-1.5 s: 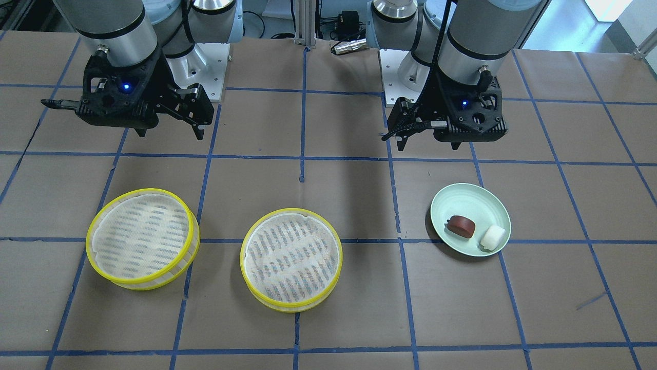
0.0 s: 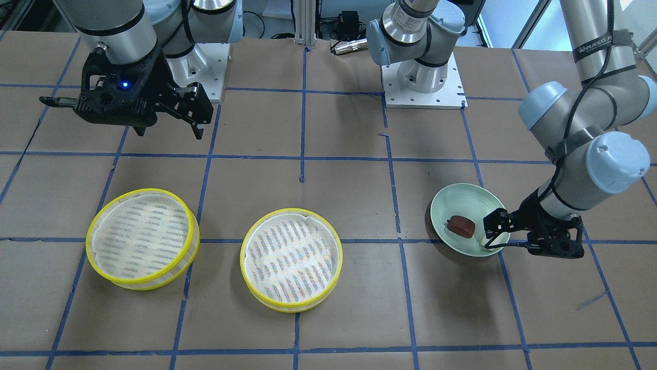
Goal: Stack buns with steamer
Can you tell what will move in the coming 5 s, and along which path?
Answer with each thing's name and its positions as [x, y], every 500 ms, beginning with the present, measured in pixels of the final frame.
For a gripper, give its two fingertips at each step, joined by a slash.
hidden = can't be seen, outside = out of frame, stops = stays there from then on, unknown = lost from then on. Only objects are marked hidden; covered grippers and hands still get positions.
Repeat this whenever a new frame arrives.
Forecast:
white bun: [493, 237] [493, 237] [493, 237] [492, 237] [438, 244] [384, 250] [344, 256] [335, 262] [326, 269] [320, 273] [320, 273]
robot's left gripper: [523, 240]/[485, 236] [509, 239]/[475, 234] [499, 235]/[489, 234] [503, 235]/[501, 235] [475, 224]/[472, 224] [395, 234]/[392, 234] [331, 246]/[328, 247] [308, 254]/[301, 255] [323, 242]/[293, 248] [417, 236]/[376, 245] [471, 239]/[430, 245]
robot's right gripper: [198, 135]/[146, 131] [198, 135]/[146, 132] [199, 136]/[147, 133] [199, 136]/[147, 133] [199, 136]/[147, 133] [198, 136]/[147, 133] [180, 144]/[129, 138] [134, 161]/[87, 152] [106, 187]/[61, 180] [104, 214]/[62, 211] [111, 224]/[76, 224]

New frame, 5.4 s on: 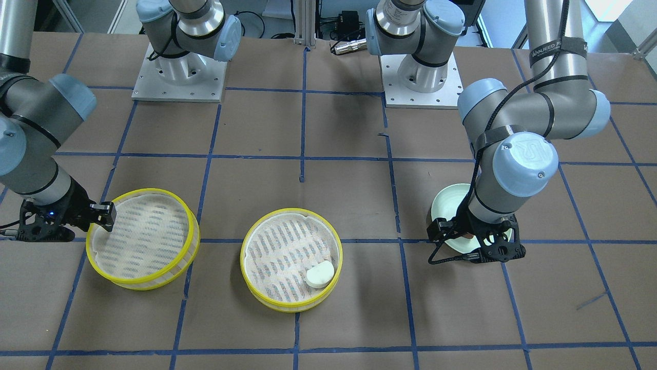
yellow-rimmed steamer tray: [143, 238] [141, 235] [165, 228] [202, 221] [239, 217] [272, 230] [282, 236] [286, 241] [288, 244] stops
robot's left gripper: [477, 237]/[438, 242] [487, 237]/[448, 240] [485, 236]/[446, 237] [489, 233]/[454, 233] [482, 229]/[449, 229] [476, 228]/[444, 228] [469, 230]/[449, 231] [469, 232]/[466, 232] [477, 228]/[473, 228] stops
robot's right gripper: [111, 227]/[87, 227] [101, 228]/[96, 228] [79, 220]/[75, 220] [117, 201]/[112, 201] [197, 207]/[193, 207] [224, 217]/[220, 217] [230, 223]/[226, 222] [236, 227]/[232, 226] [236, 231]/[232, 231] stops

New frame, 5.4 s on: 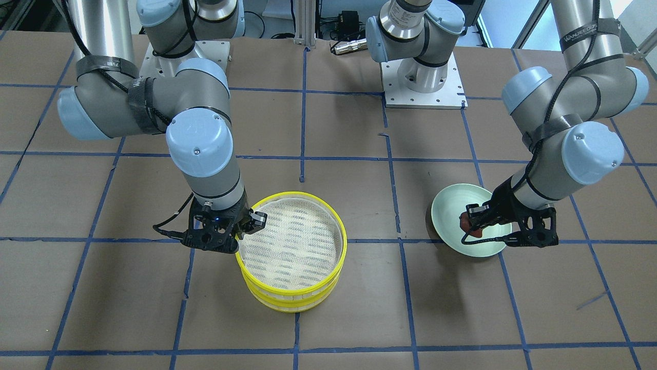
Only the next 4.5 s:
brown bun: [471, 222] [471, 222] [467, 221] [425, 216] [383, 210] [335, 208] [295, 216] [297, 228] stops
robot's left gripper: [475, 226]/[472, 227] [475, 226]/[472, 226] [475, 226]/[472, 226] [474, 229]/[470, 229] [430, 221]/[427, 221] [327, 196]/[323, 196] [294, 214]/[287, 214] [304, 221]/[272, 223] [343, 217]/[297, 219] [450, 172]/[401, 174]
robot's right gripper: [240, 233]/[236, 233] [240, 235]/[237, 235] [243, 236]/[235, 235] [245, 230]/[224, 227] [202, 174]/[163, 170] [180, 133]/[131, 129] [180, 134]/[131, 130] [180, 135]/[130, 132] stops

